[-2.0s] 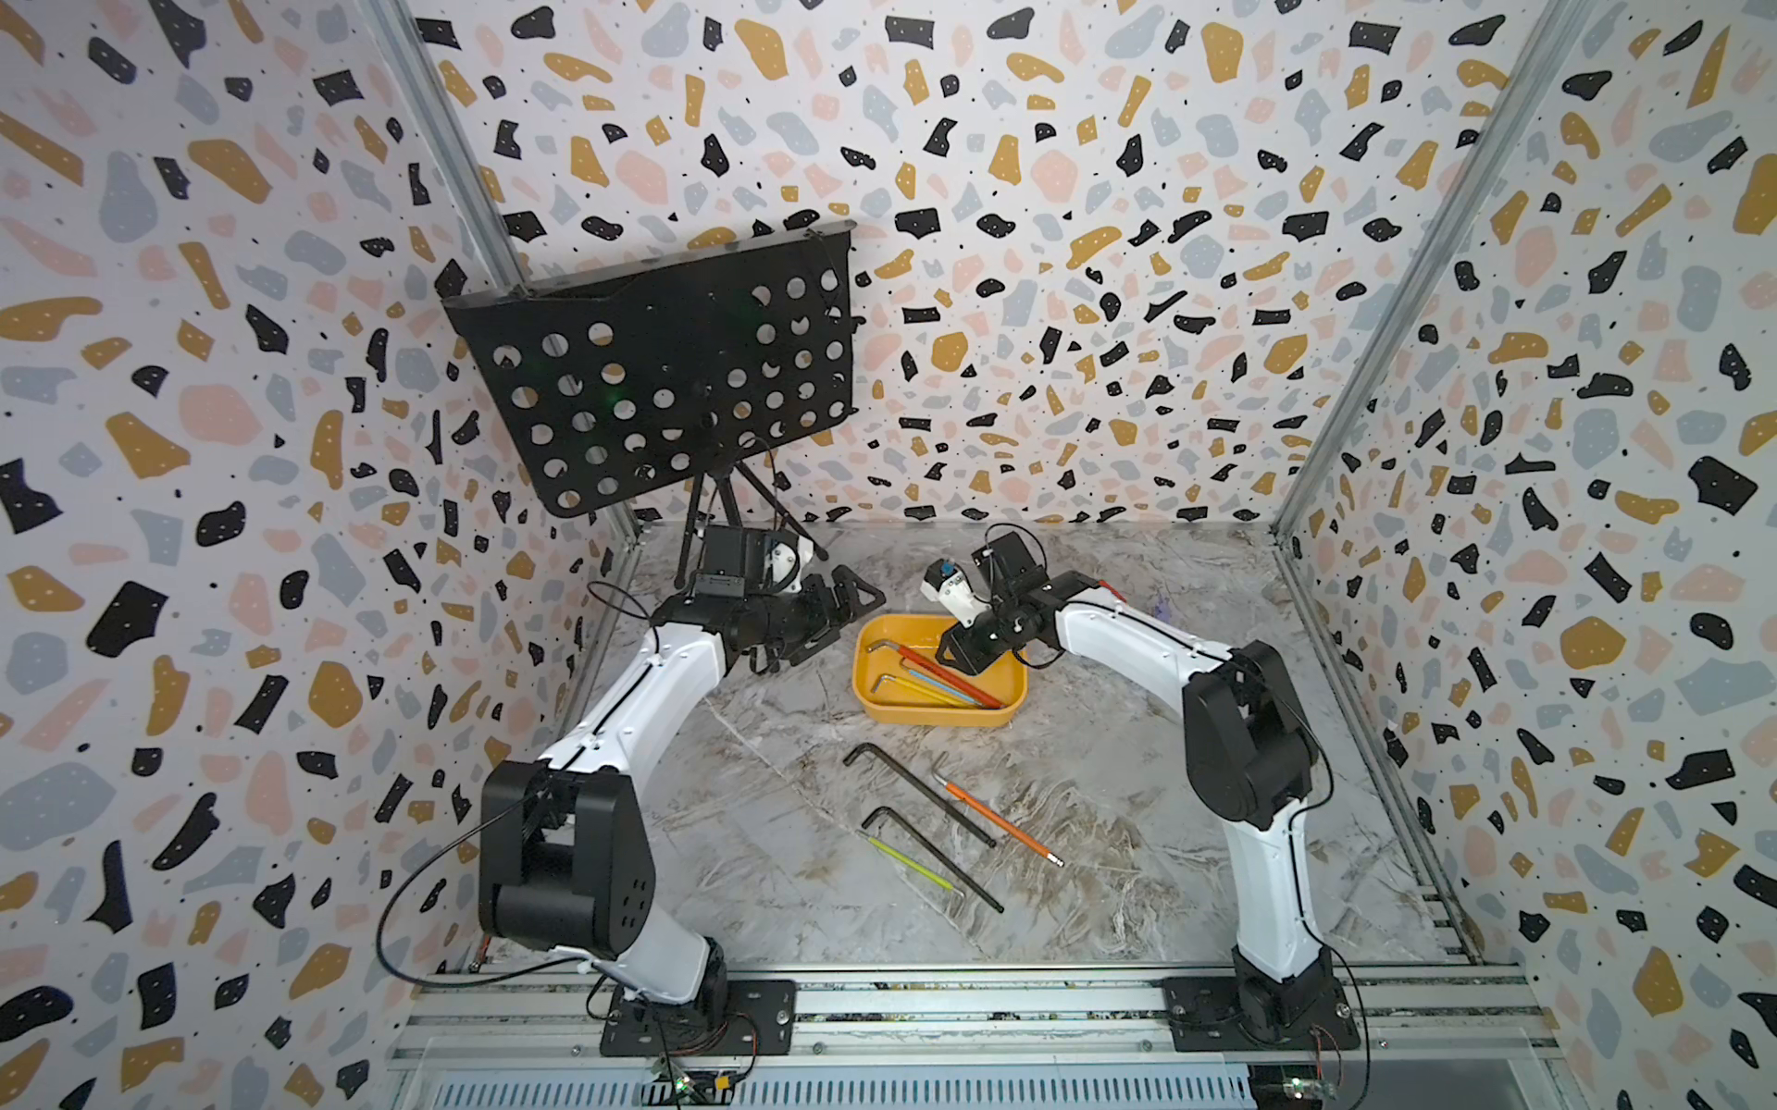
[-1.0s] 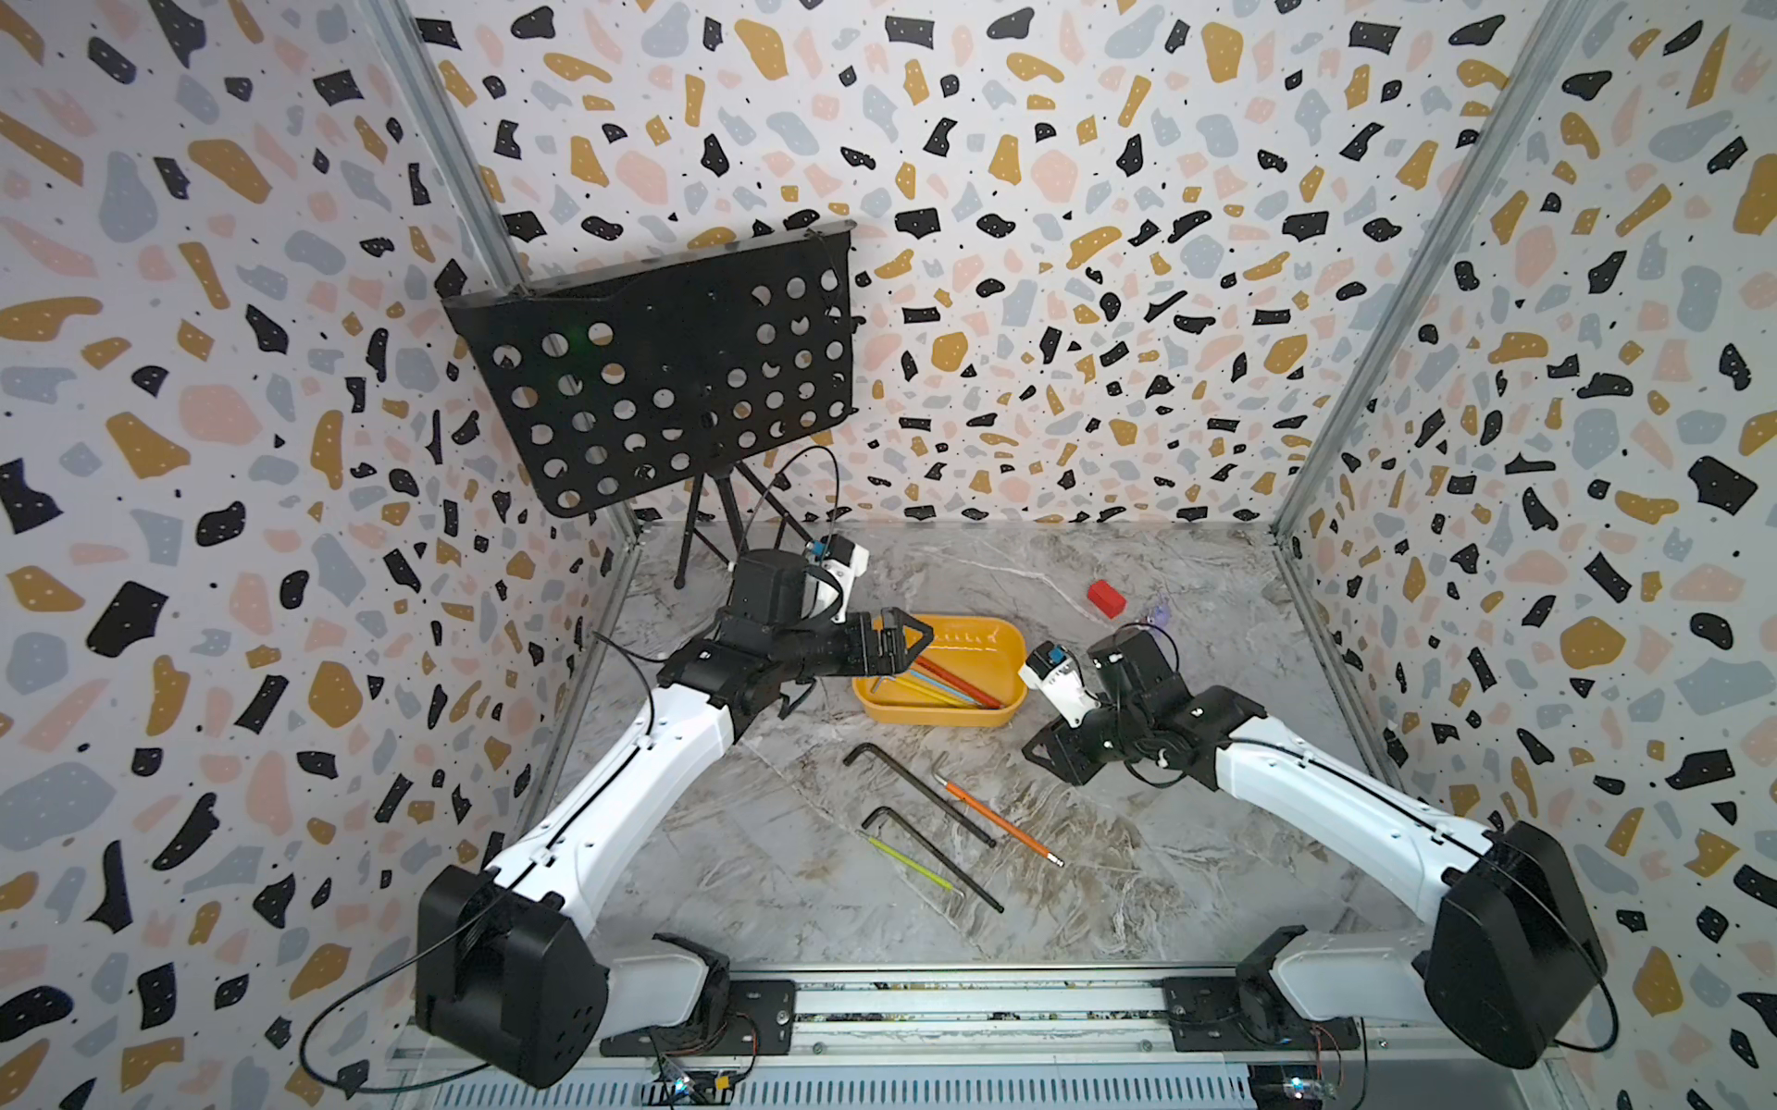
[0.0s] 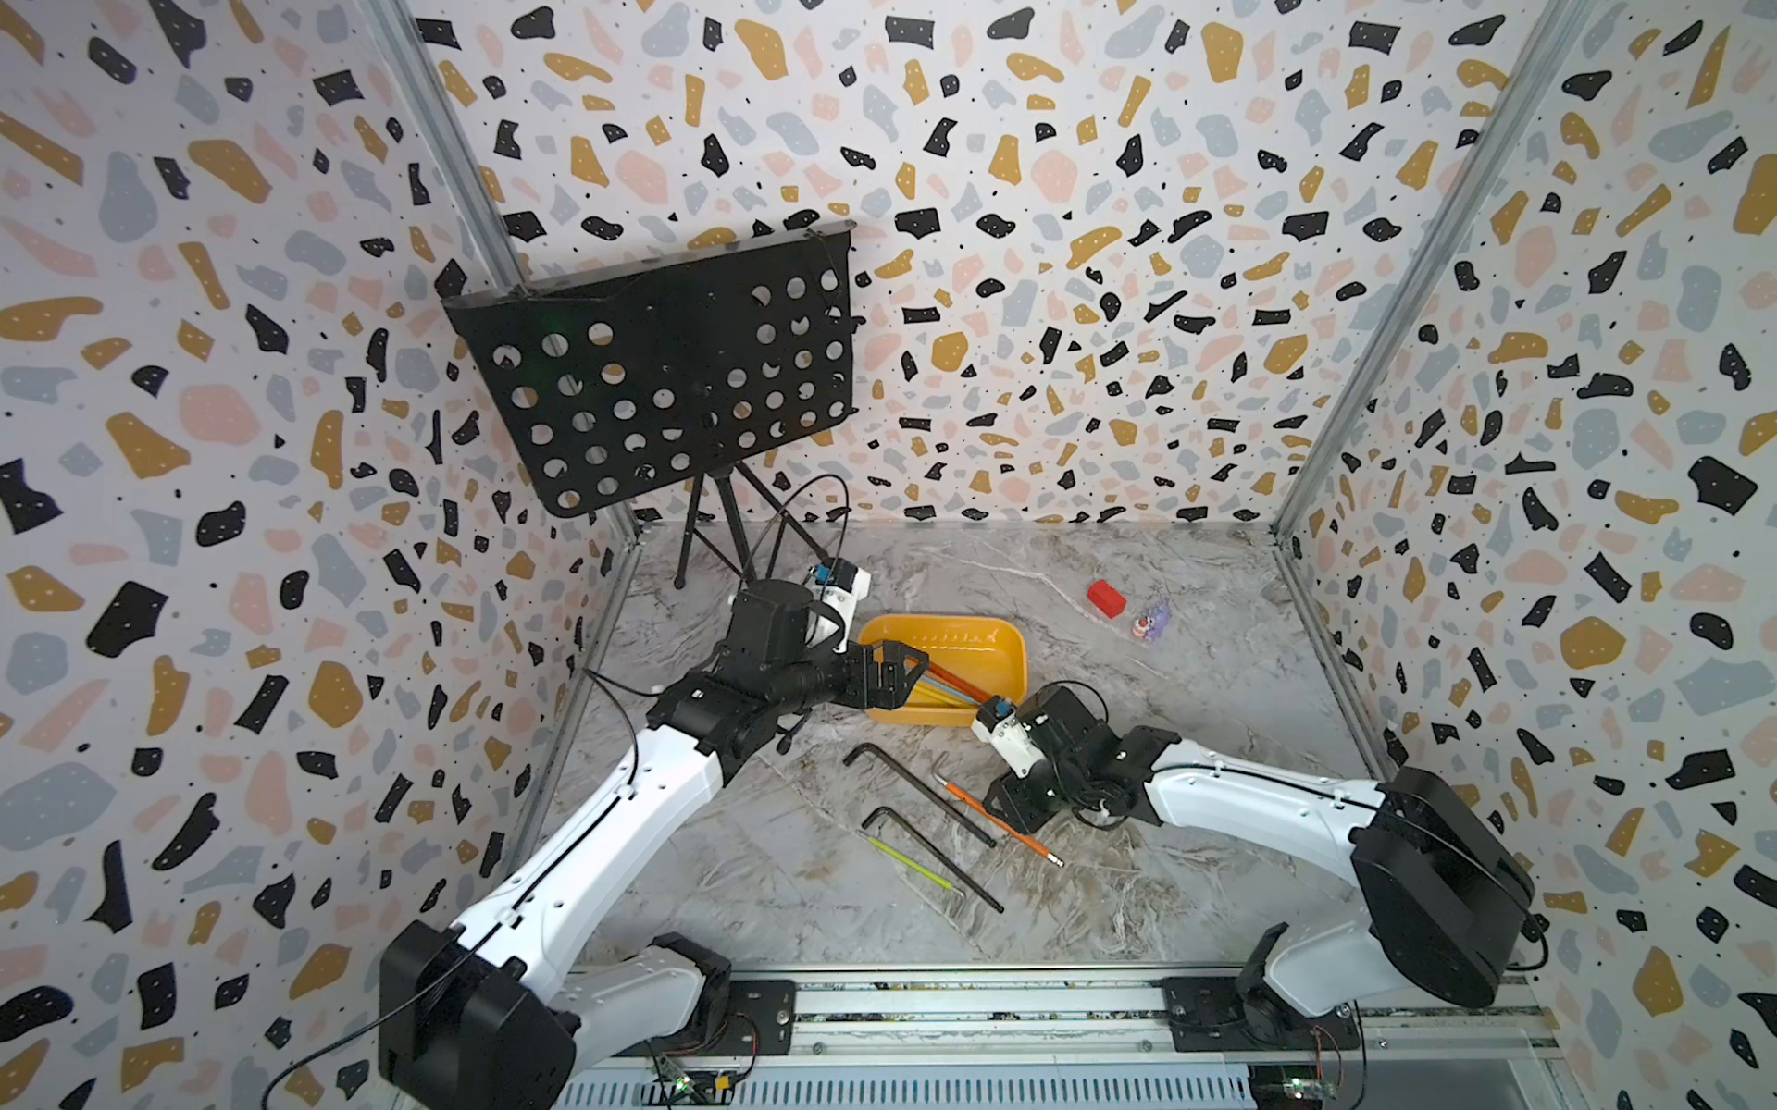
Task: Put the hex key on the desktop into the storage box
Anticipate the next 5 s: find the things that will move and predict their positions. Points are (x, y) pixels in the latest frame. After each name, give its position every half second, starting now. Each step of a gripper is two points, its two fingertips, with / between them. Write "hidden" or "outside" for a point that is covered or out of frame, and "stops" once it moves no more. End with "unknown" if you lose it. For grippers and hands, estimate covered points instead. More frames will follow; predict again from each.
orange hex key: (1000, 821) (1000, 821) (998, 822) (997, 824) (997, 824) (1007, 822) (1016, 813) (1017, 798) (1016, 765) (1001, 699) (978, 660)
left gripper: (930, 660)/(911, 691) (926, 658)/(909, 689) (925, 658)/(908, 688) (925, 658)/(908, 688) (925, 658)/(908, 688) (925, 658)/(908, 688) (925, 658)/(908, 688) (925, 660)/(908, 690) (927, 660)/(908, 691) (926, 635)/(910, 662) (875, 591)/(861, 610)
right gripper: (986, 805)/(1016, 830) (977, 817)/(1006, 840) (977, 825)/(999, 844) (980, 829)/(994, 844) (981, 830)/(995, 843) (998, 827)/(1012, 841) (1010, 823)/(1024, 839) (1013, 813)/(1027, 830) (1017, 786)/(1031, 800) (1003, 723)/(1017, 737) (978, 665)/(992, 679)

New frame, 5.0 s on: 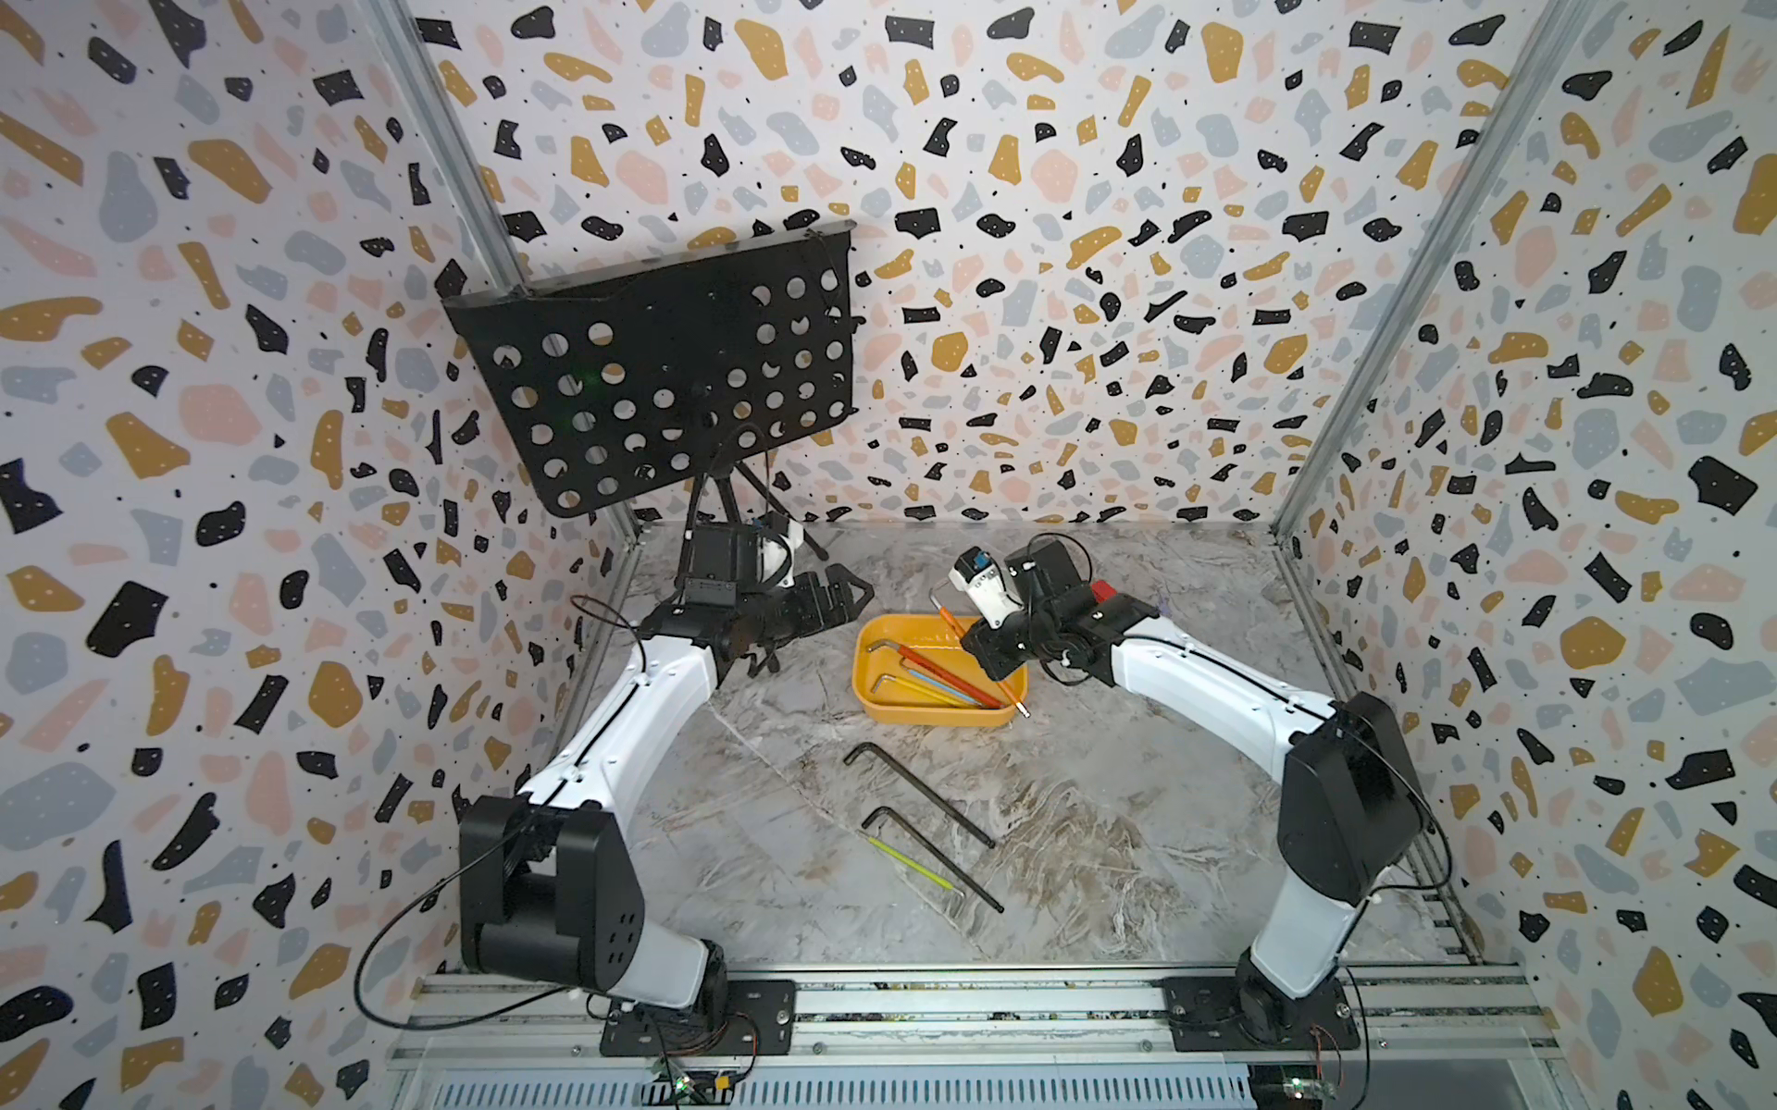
orange hex key: (980, 660) (952, 647) (947, 656) (947, 662) (943, 670) stops
left gripper: (875, 591)/(861, 610) (875, 591)/(861, 610) (875, 591)/(861, 610) (875, 591)/(861, 610) (875, 591)/(861, 610) (875, 591)/(861, 610) (899, 608)/(884, 631) (923, 626)/(907, 652) (930, 635)/(914, 663) (920, 647)/(903, 675) (910, 648)/(897, 678)
right gripper: (980, 666)/(994, 680) (950, 649)/(963, 660) (947, 662)/(961, 673) (944, 666)/(961, 679) (935, 671)/(959, 687) (930, 674)/(958, 691) (959, 696)/(990, 716) (988, 718)/(1023, 742) (1008, 744)/(1044, 769) (998, 771)/(1034, 795) (980, 793)/(1015, 815)

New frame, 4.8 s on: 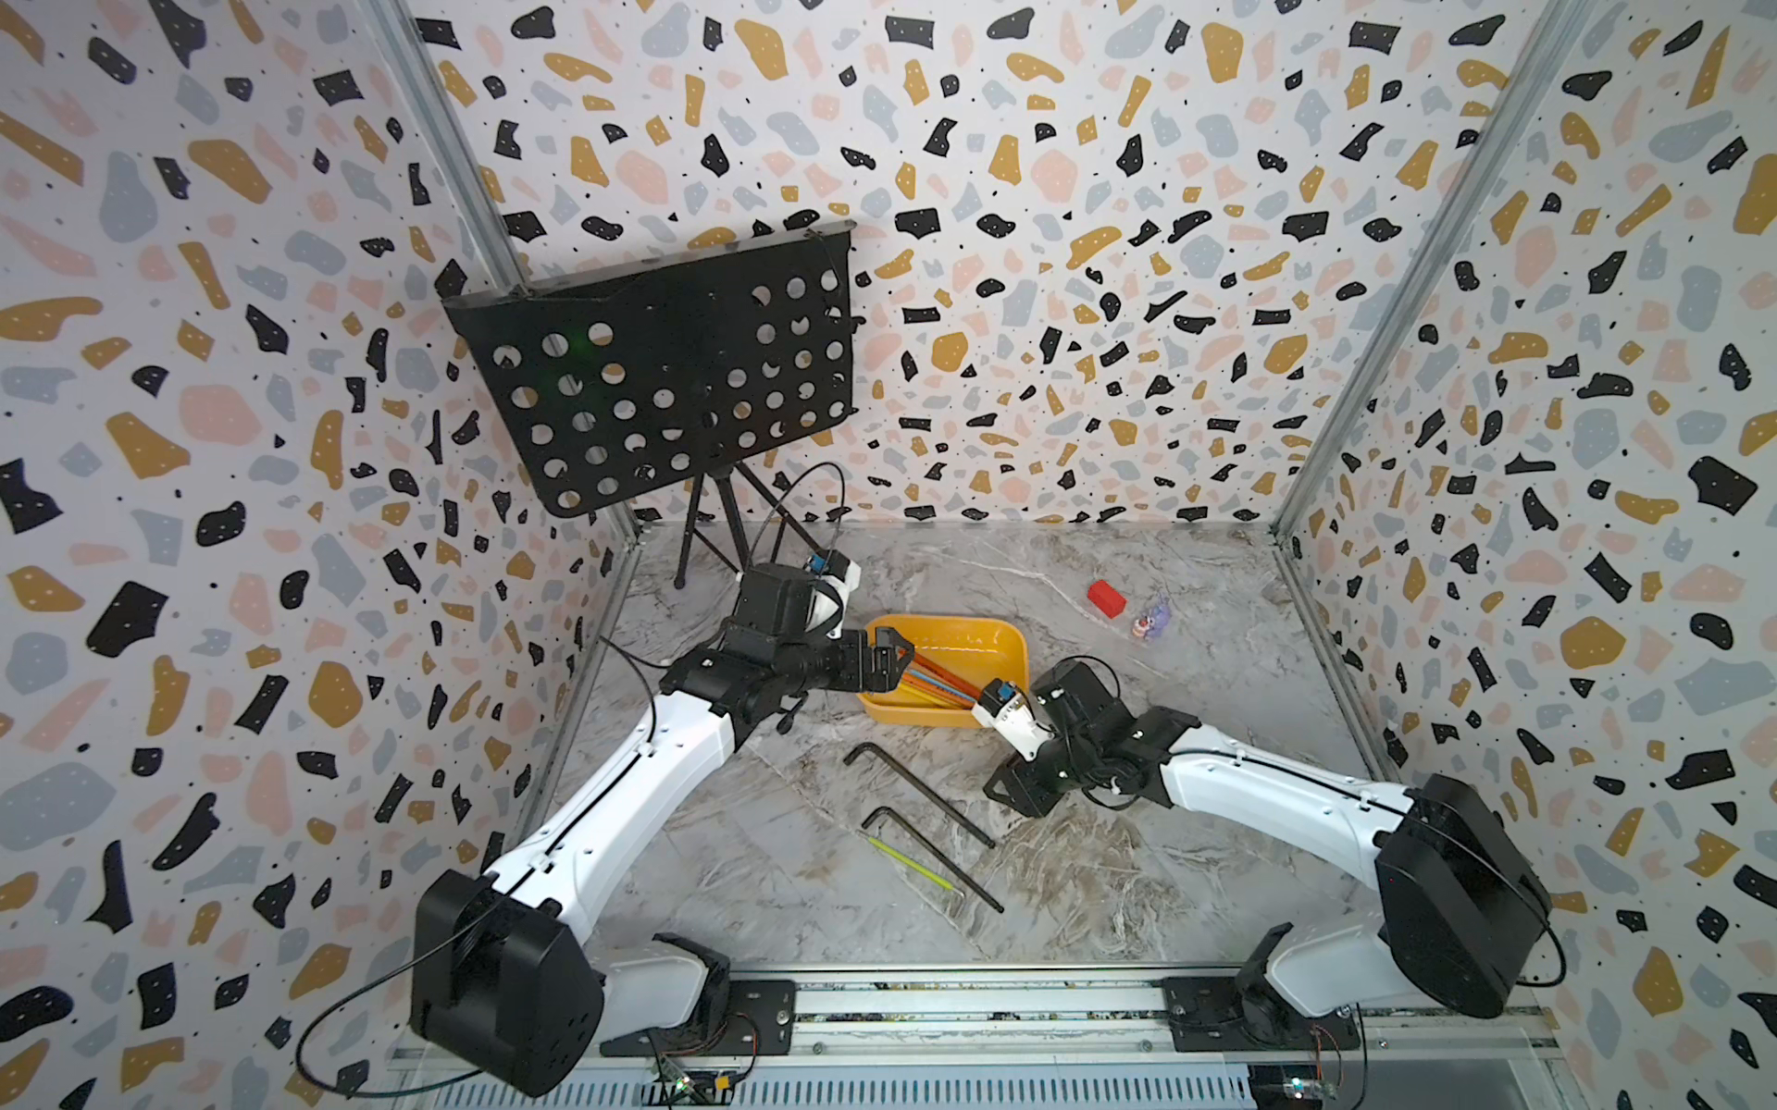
large black hex key: (919, 788) (919, 788) (919, 788) (919, 788) (919, 788) (920, 787) (922, 785) (939, 782) (958, 779) (979, 778) (991, 777)
right gripper: (983, 791)/(1019, 813) (975, 796)/(1008, 819) (954, 796)/(985, 821) (939, 794)/(969, 821) (936, 794)/(966, 821) (941, 799)/(964, 821) (947, 805)/(961, 821) (961, 815)/(975, 832) (976, 814)/(990, 831) (992, 796)/(1006, 813) (999, 789)/(1013, 807)

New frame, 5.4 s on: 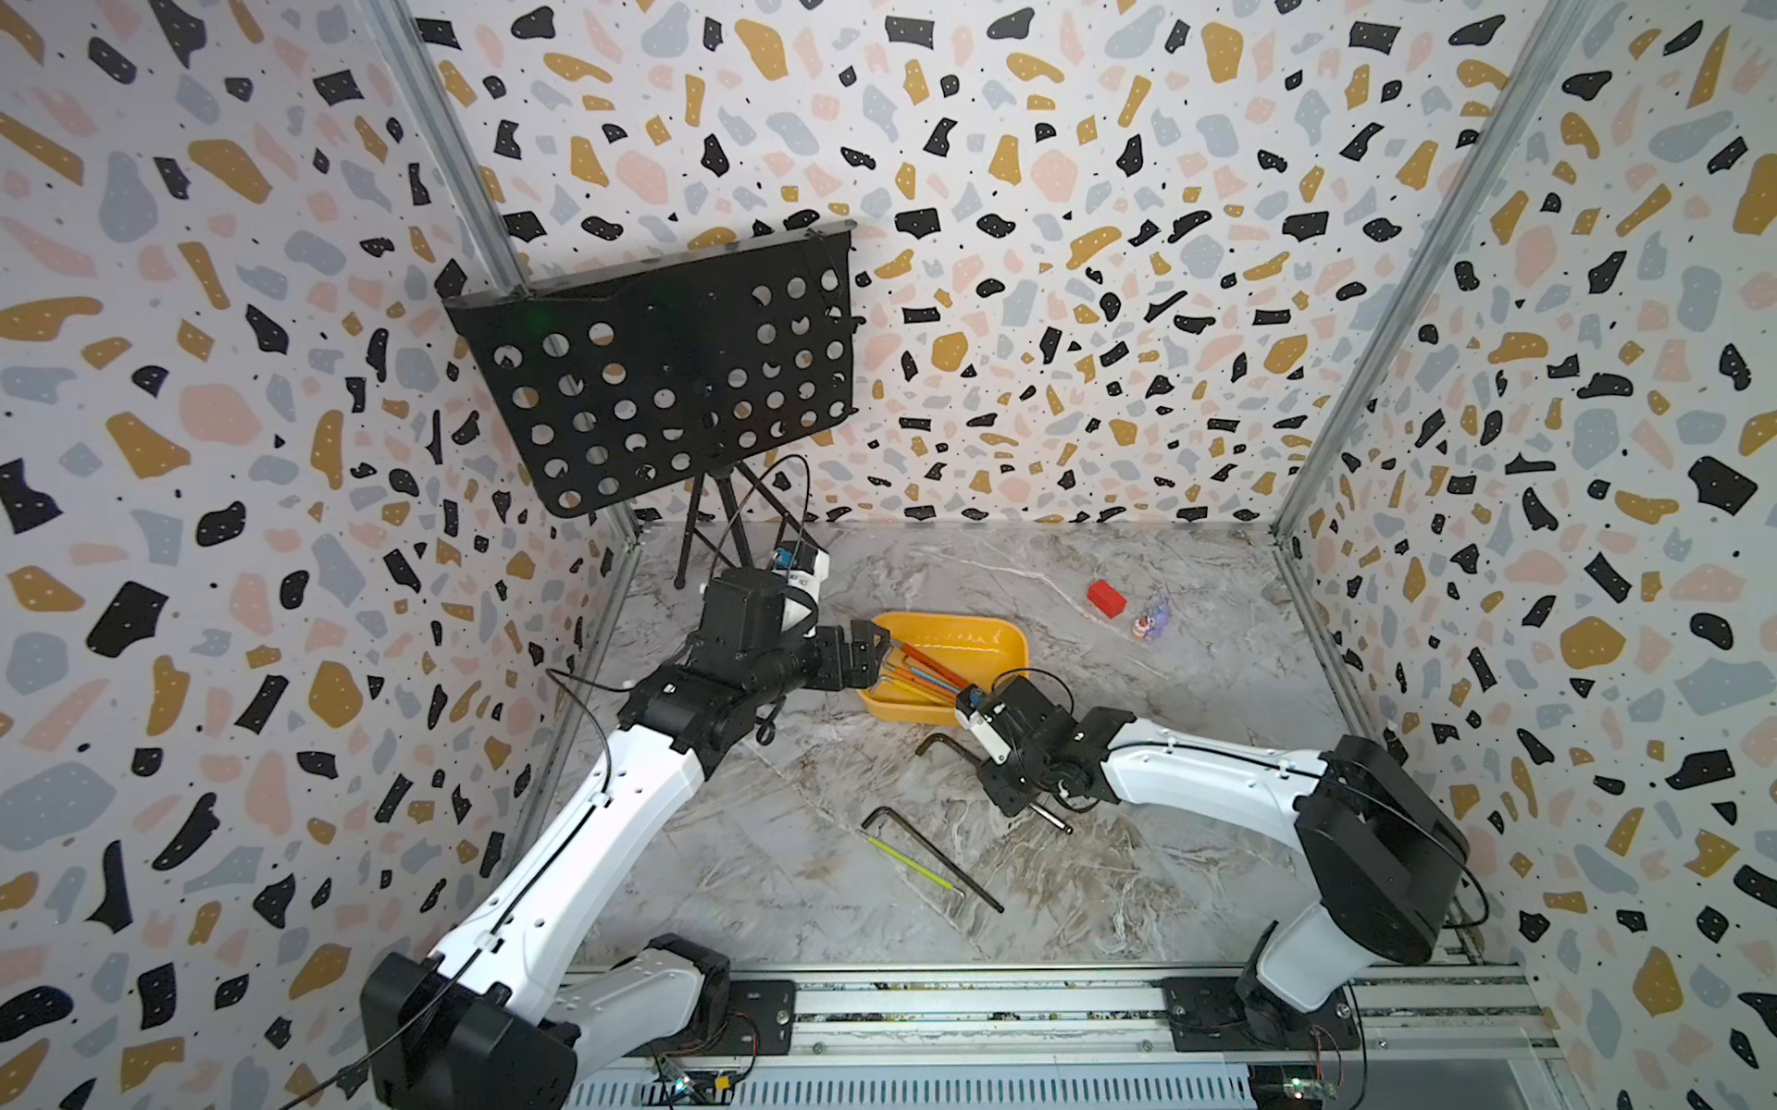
large black hex key: (991, 777) (990, 778) (991, 784) (986, 770) (965, 719) (944, 667) stops
left gripper: (891, 638)/(877, 672) (891, 638)/(879, 672) (891, 638)/(880, 672) (887, 628)/(876, 660) (877, 602)/(865, 631) (867, 576)/(854, 603) (863, 566)/(850, 591) (863, 566)/(850, 591) (867, 571)/(852, 597) (878, 610)/(860, 638) (861, 673)/(846, 702)
right gripper: (991, 796)/(1008, 816) (978, 786)/(999, 807) (980, 787)/(997, 805) (981, 773)/(995, 789) (962, 720)/(976, 735) (943, 668)/(957, 682) (939, 654)/(953, 668) (940, 654)/(960, 670) (948, 657)/(978, 679) (991, 707)/(1030, 739) (980, 787)/(1019, 816)

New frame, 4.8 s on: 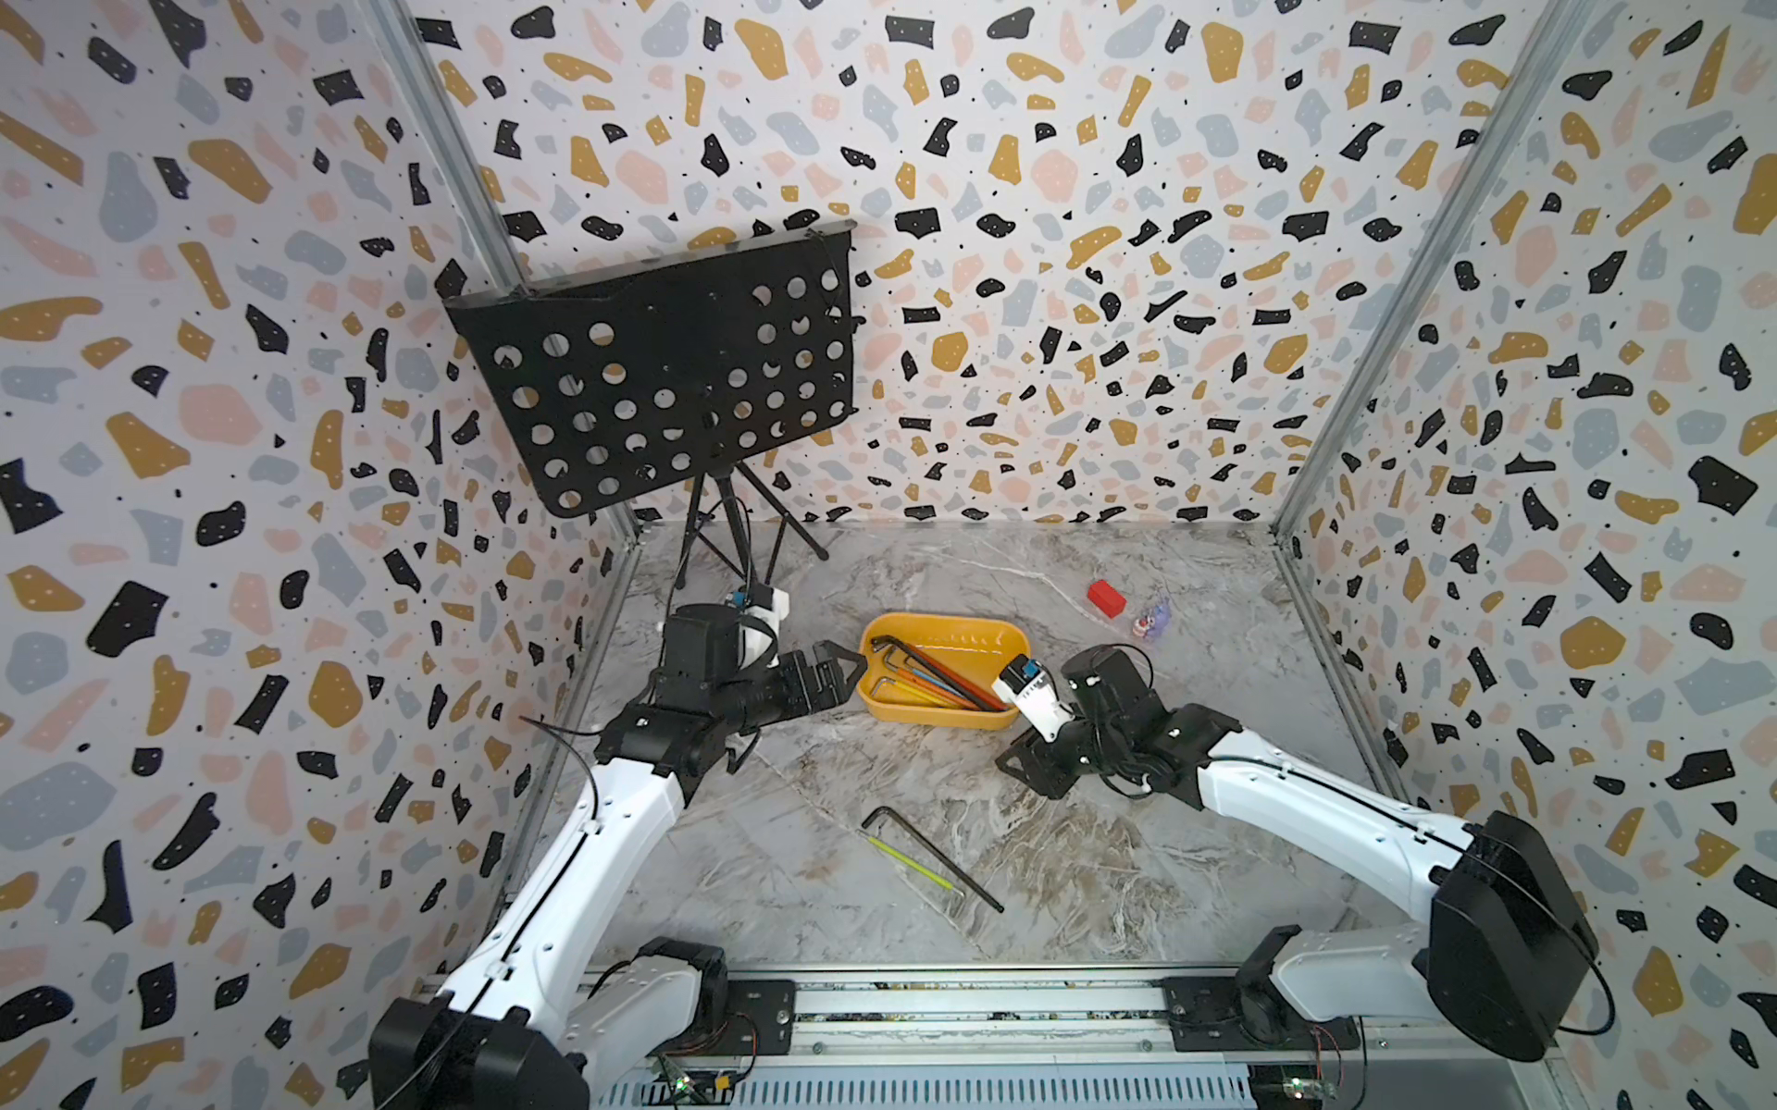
thinner black hex key: (933, 852) (933, 852) (933, 852) (933, 852) (933, 852) (933, 850) (933, 849) (948, 844) (966, 800) (951, 691) (942, 657)
left gripper: (866, 660)/(850, 691) (855, 687)/(841, 715) (865, 712)/(847, 728) (875, 725)/(854, 732) (873, 725)/(853, 733) (864, 718)/(846, 730) (858, 713)/(841, 727) (858, 711)/(841, 724) (860, 676)/(844, 690) (866, 623)/(849, 642) (858, 627)/(844, 643)
right gripper: (997, 763)/(1038, 794) (962, 814)/(997, 842) (938, 827)/(971, 855) (921, 843)/(952, 873) (916, 847)/(947, 878) (921, 857)/(944, 881) (925, 866)/(941, 885) (942, 866)/(959, 883) (960, 827)/(977, 844) (963, 714)/(978, 728) (948, 663)/(962, 677)

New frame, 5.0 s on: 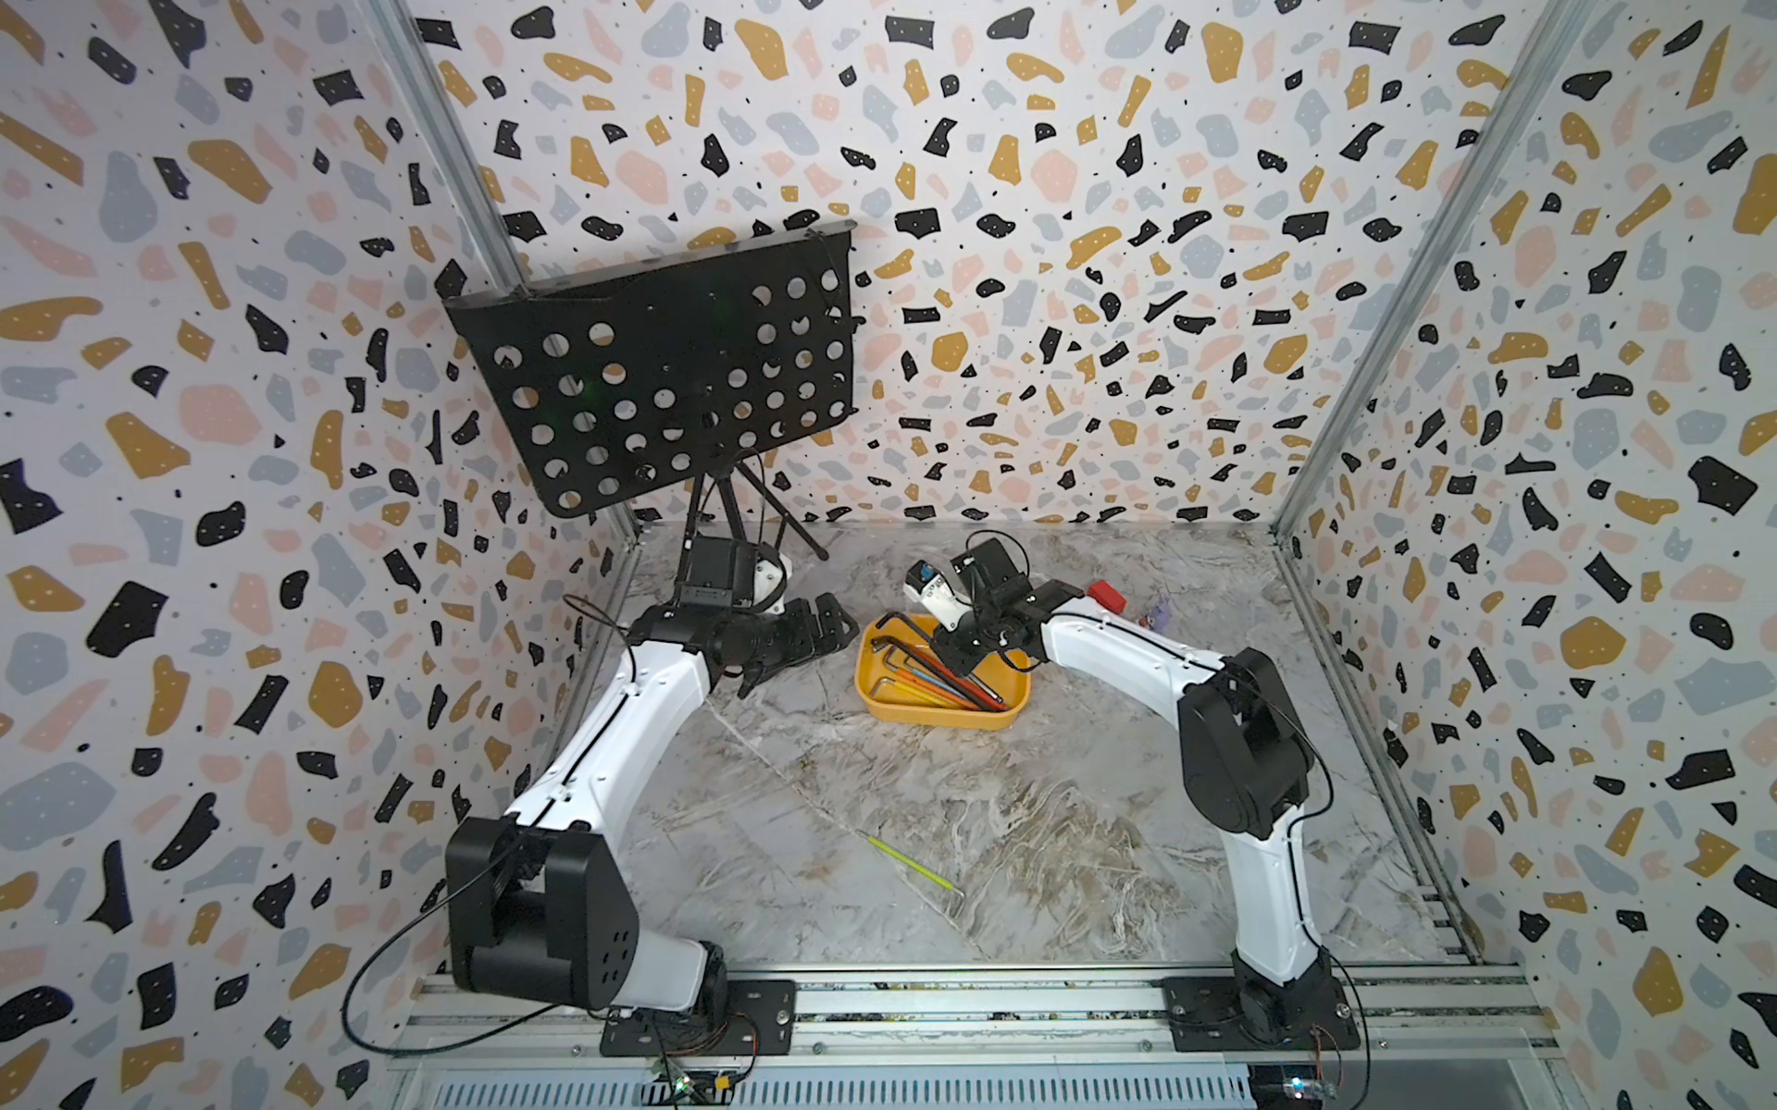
left gripper: (858, 627)/(844, 644) (858, 624)/(844, 641) (858, 624)/(844, 641) (856, 641)/(842, 658) (861, 674)/(844, 688) stops
right gripper: (947, 660)/(961, 674) (944, 663)/(961, 677) (932, 668)/(961, 687) (944, 686)/(979, 708) (944, 780)/(983, 802) (921, 856)/(957, 873) (905, 880)/(944, 902) (905, 876)/(940, 904) (904, 876)/(933, 899) (914, 884)/(933, 899) (916, 885)/(933, 899)

